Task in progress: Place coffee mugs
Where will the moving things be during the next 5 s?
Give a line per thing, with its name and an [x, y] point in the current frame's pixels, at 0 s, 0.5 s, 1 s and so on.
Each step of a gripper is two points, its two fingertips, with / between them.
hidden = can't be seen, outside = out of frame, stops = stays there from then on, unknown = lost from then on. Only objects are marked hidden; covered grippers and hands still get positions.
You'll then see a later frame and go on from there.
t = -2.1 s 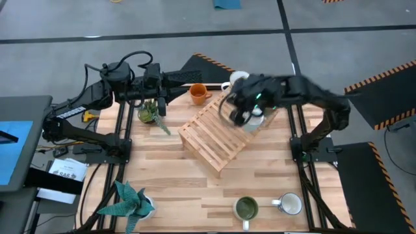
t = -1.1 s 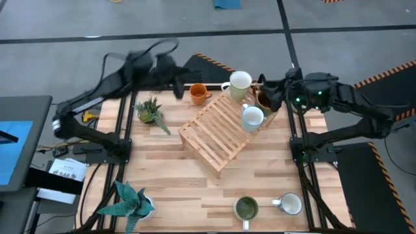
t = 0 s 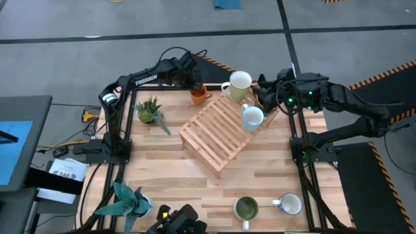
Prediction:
orange mug: [200, 94] [197, 84] [194, 75] [195, 74] [211, 107] [223, 112] [222, 111] [221, 108] stops
robot's left gripper: [188, 87]/[193, 88] [190, 91]/[194, 92] [192, 94]/[193, 94] [183, 64]/[183, 64] [203, 95]/[203, 95] [216, 102]/[217, 102] [217, 103]/[217, 104] [217, 99]/[217, 99] stops
robot's right gripper: [253, 89]/[258, 84] [253, 89]/[258, 84] [252, 87]/[257, 82] [252, 86]/[257, 81] [252, 84]/[257, 80] [252, 84]/[257, 80] [251, 84]/[256, 80] [250, 84]/[255, 80] [249, 82]/[254, 78] stops

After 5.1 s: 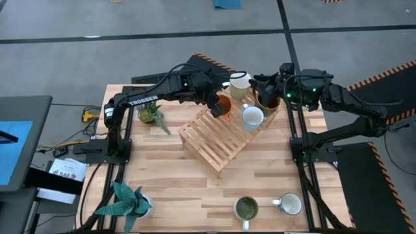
orange mug: [220, 106] [218, 105] [219, 103] [218, 99] [216, 97] [217, 98] [219, 99] [221, 100] [224, 102] stops
robot's left gripper: [218, 96]/[219, 97] [217, 93]/[220, 97] [218, 90]/[221, 94] [220, 88]/[223, 92] [219, 83]/[222, 87] [206, 81]/[206, 81] [205, 92]/[205, 92] [211, 96]/[211, 96] [214, 97]/[214, 97] [193, 73]/[193, 73] [184, 77]/[184, 77]
robot's right gripper: [249, 80]/[254, 77] [249, 80]/[254, 77] [249, 80]/[253, 77] [249, 81]/[253, 78] [249, 81]/[253, 78] [249, 82]/[253, 78] [246, 84]/[251, 81] [245, 85]/[249, 81] [244, 85]/[249, 81] [246, 113]/[246, 108] [281, 184]/[285, 177]

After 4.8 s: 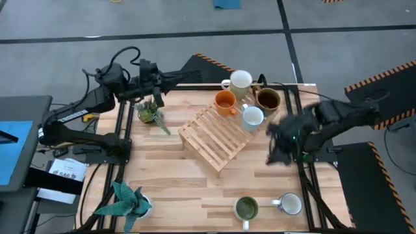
blue and white patterned mug: [289, 203] [289, 203] [289, 203] [281, 198] [242, 157] [218, 130] [214, 126] [212, 123] stops
robot's right gripper: [266, 164]/[268, 159] [293, 198]/[299, 193] [291, 201]/[297, 195] [290, 198]/[291, 197] [251, 153]/[251, 152] [222, 115]/[223, 114] [222, 121]/[223, 120] [219, 118]/[221, 116] [215, 113]/[219, 109] [209, 106]/[215, 100] [228, 134]/[228, 132]

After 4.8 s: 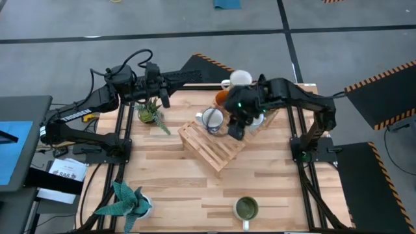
white mug with green interior: [246, 210] [246, 210] [246, 210] [246, 210] [246, 210] [246, 210] [246, 210] [245, 206] [230, 163] [231, 148] [227, 139]
robot's right gripper: [226, 125]/[229, 117] [218, 137]/[218, 137] [218, 127]/[218, 127] [218, 130]/[219, 129] [252, 173]/[254, 169] [252, 206]/[259, 201] [248, 203]/[255, 197] [252, 196]/[253, 195] [240, 154]/[240, 154] [243, 138]/[244, 137] [237, 133]/[240, 130]

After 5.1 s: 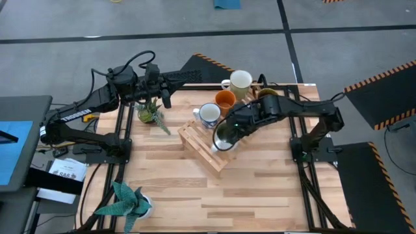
robot's left gripper: [185, 80]/[185, 80] [185, 80]/[185, 80] [186, 94]/[186, 94] [182, 120]/[182, 120] [165, 124]/[165, 124] [161, 129]/[161, 129] [163, 132]/[163, 132] [166, 139]/[166, 139] stops
robot's right gripper: [236, 132]/[240, 129] [238, 127]/[242, 124] [246, 124]/[247, 120] [247, 122]/[247, 122] [243, 127]/[243, 127] [243, 127]/[243, 127] [246, 133]/[246, 133] [268, 148]/[268, 148] [267, 144]/[267, 144] [263, 147]/[263, 147] [262, 150]/[262, 149]

